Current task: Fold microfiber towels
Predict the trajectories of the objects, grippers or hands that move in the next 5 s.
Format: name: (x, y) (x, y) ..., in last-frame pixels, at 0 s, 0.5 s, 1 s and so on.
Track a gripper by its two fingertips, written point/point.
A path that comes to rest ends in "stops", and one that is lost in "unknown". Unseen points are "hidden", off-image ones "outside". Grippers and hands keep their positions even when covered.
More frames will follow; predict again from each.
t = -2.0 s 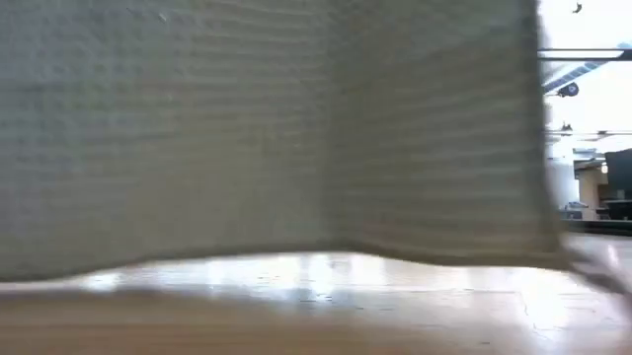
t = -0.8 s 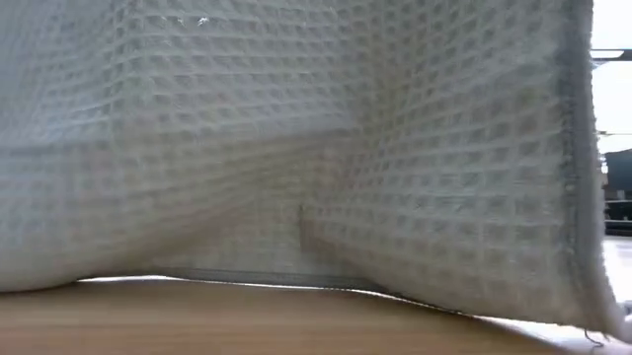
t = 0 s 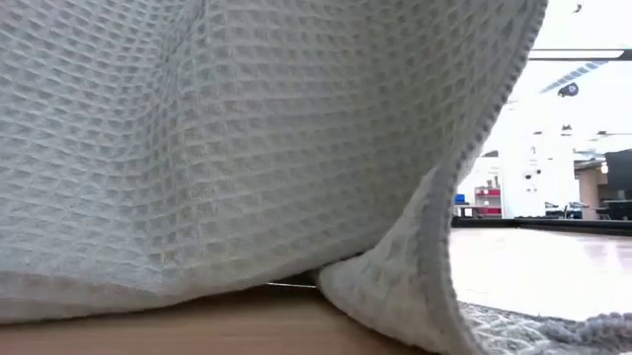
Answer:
grey waffle-weave towel: (262, 163) (262, 170) (265, 177) (270, 186) (275, 194) (278, 202) (281, 209) (288, 217) (288, 229) stops
robot's left gripper: outside outside outside (150, 74)/(150, 73) (160, 114)/(160, 114) (177, 128)/(177, 128) (179, 139)/(179, 139) (175, 171)/(175, 171) (186, 189)/(186, 189) (195, 194)/(195, 194) (196, 190)/(196, 192)
robot's right gripper: outside outside outside (350, 6)/(350, 6) (340, 61)/(340, 62) (353, 100)/(353, 100) (356, 117)/(357, 117) (357, 126)/(357, 126) (370, 168)/(370, 168) stops

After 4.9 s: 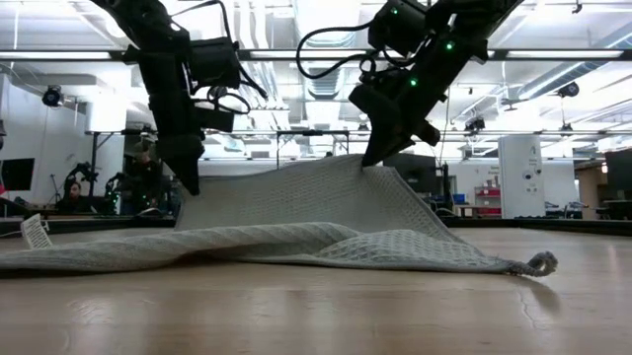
grey waffle-weave towel: (290, 228) (281, 245) stops
robot's left gripper: (196, 191)/(196, 192) (196, 189)/(197, 193) (178, 197)/(178, 190) (140, 186)/(136, 171) (164, 155)/(156, 141) (161, 143)/(154, 133) (177, 145)/(173, 139) (179, 144)/(174, 139) (160, 195)/(153, 191) (149, 219)/(142, 216) (135, 236)/(128, 235)
robot's right gripper: (366, 165)/(366, 165) (371, 171)/(379, 173) (368, 170)/(377, 177) (378, 159)/(384, 168) (376, 159)/(382, 165) (402, 146)/(409, 154) (493, 105)/(502, 120) (476, 199)/(486, 213) (503, 213)/(513, 220) (513, 198)/(523, 204) (519, 207)/(530, 212)

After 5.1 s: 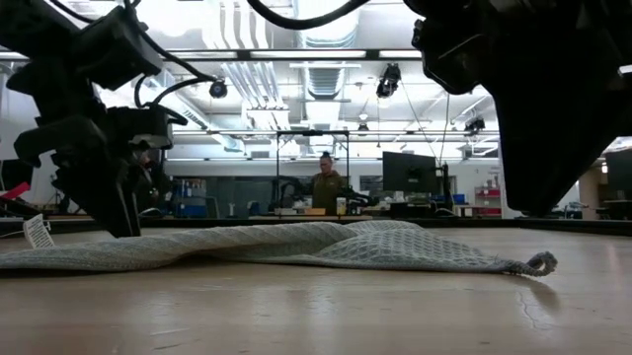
grey waffle-weave towel: (281, 245) (281, 245) (281, 245) (281, 246) (284, 246) (292, 249) (298, 251) stops
robot's left gripper: (133, 239)/(126, 238) (132, 245)/(125, 242) (130, 246)/(123, 244) (130, 246)/(122, 244) (130, 246)/(123, 244) (130, 246)/(123, 244) (130, 246)/(123, 244) (140, 237)/(132, 234) (135, 226)/(127, 223) (178, 185)/(171, 181) (181, 184)/(175, 181)
robot's right gripper: (521, 210)/(531, 215) (532, 235)/(543, 238) (518, 239)/(529, 244) (540, 303)/(551, 305) (573, 313)/(574, 313) outside (625, 276)/(626, 276) (597, 258)/(597, 258) (566, 249)/(566, 249) (484, 229)/(484, 229) (471, 158)/(471, 158)

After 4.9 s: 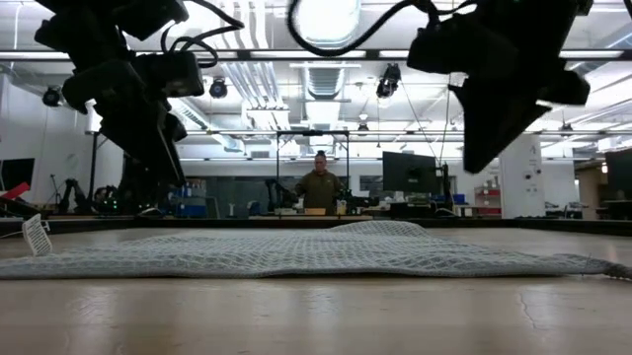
robot's left gripper: (181, 184)/(174, 181) (184, 185)/(182, 181) (188, 186)/(189, 182) (191, 187)/(195, 181) (192, 187)/(195, 181) (193, 186)/(196, 181) (195, 184)/(200, 179) stops
robot's right gripper: (472, 170)/(472, 170) (457, 136)/(457, 136) (440, 129)/(440, 129) (433, 135)/(433, 135) (418, 154)/(418, 154) (420, 181)/(420, 181) stops

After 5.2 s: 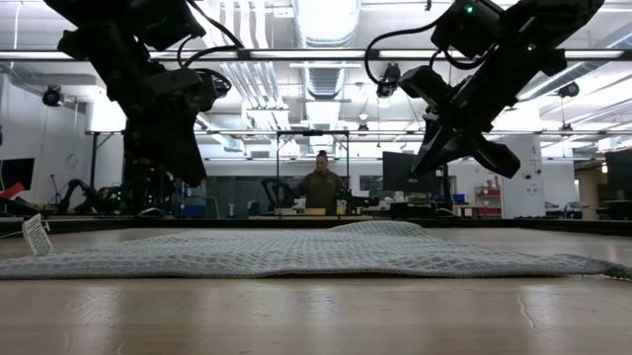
robot's right gripper: (413, 173)/(414, 174) (402, 161)/(403, 162) (401, 160)/(404, 164) (402, 162)/(415, 174) (403, 170)/(418, 182) (408, 189)/(424, 202) (419, 201)/(433, 217) (413, 201)/(426, 216) (402, 215)/(415, 229) (403, 216)/(412, 227) (407, 220)/(407, 221)

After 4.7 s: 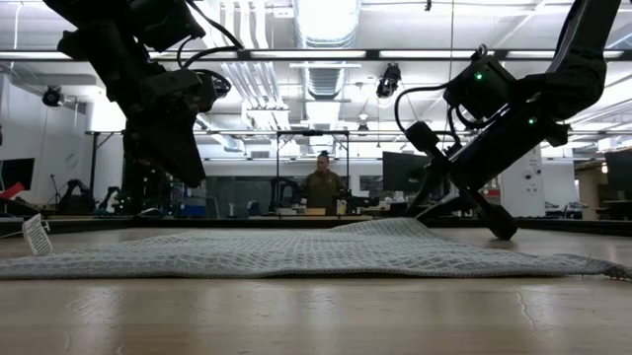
grey waffle-weave towel: (298, 251) (299, 250) (300, 249) (302, 248) (309, 245) (311, 242) (309, 243) (307, 244) (305, 246) (302, 248) (299, 250)
robot's right gripper: (405, 218)/(410, 224) (401, 215)/(401, 215) (394, 208)/(394, 208) (382, 198)/(383, 198) (387, 176)/(387, 176) (380, 167)/(380, 167) (379, 163)/(379, 163) (385, 168)/(386, 168) (407, 188)/(407, 188) (404, 187)/(416, 192) (393, 211)/(402, 215)

